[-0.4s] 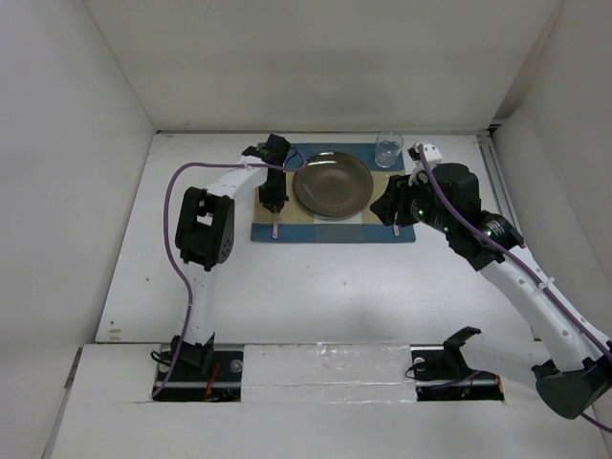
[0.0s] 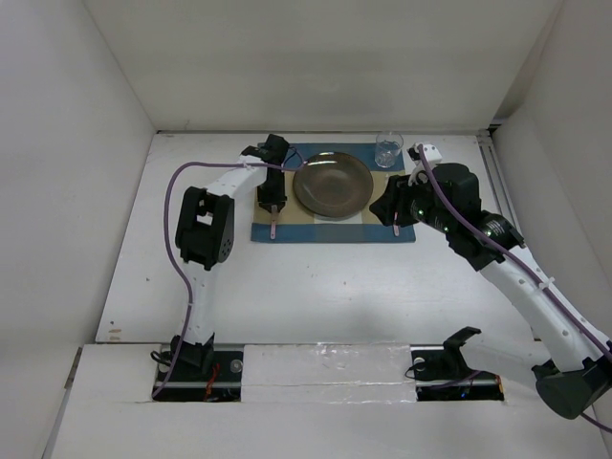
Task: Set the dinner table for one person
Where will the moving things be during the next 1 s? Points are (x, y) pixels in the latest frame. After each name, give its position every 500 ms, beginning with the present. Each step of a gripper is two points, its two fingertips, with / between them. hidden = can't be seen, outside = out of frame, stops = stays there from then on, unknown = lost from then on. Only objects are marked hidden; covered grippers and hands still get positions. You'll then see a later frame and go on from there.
robot's left gripper: (272, 211)/(278, 211) (248, 196)/(281, 192) (163, 191)/(201, 169)
robot's right gripper: (370, 207)/(385, 203) (376, 204)/(409, 199) (457, 200)/(498, 203)

